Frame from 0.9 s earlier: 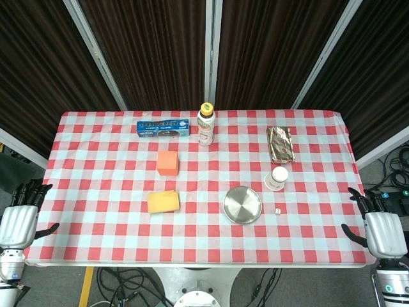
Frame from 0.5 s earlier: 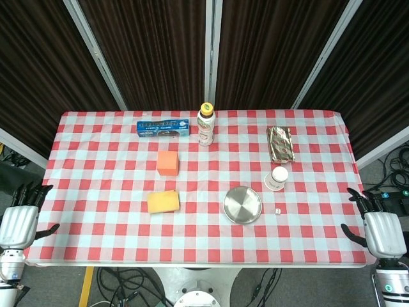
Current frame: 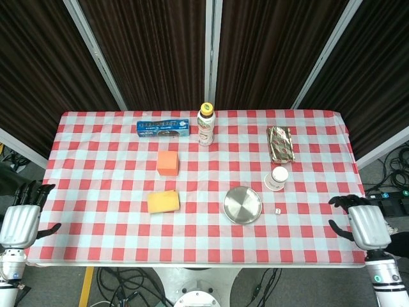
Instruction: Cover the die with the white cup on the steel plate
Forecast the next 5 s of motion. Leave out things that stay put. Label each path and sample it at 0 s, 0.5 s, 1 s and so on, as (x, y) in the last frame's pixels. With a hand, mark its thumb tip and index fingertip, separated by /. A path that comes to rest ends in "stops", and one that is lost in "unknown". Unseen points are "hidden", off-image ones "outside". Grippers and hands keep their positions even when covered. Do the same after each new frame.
small white die: (278, 211) (278, 211) (278, 211) (273, 209) (253, 204) (240, 204) (243, 202) (243, 202) (243, 202) hidden hidden
white paper cup: (276, 178) (276, 178) (276, 178) (276, 178) (276, 178) (276, 178) (276, 178) (276, 178) (269, 175) (243, 200) (241, 197)
right robot hand: (330, 221)/(329, 203) (295, 216)/(292, 205) (283, 215)/(280, 207) (276, 213)/(272, 206) (257, 207)/(250, 197) (253, 201)/(242, 175) (282, 186)/(279, 154) (279, 187)/(281, 165) (271, 181)/(270, 163) (246, 206)/(240, 189) (243, 204)/(236, 188)

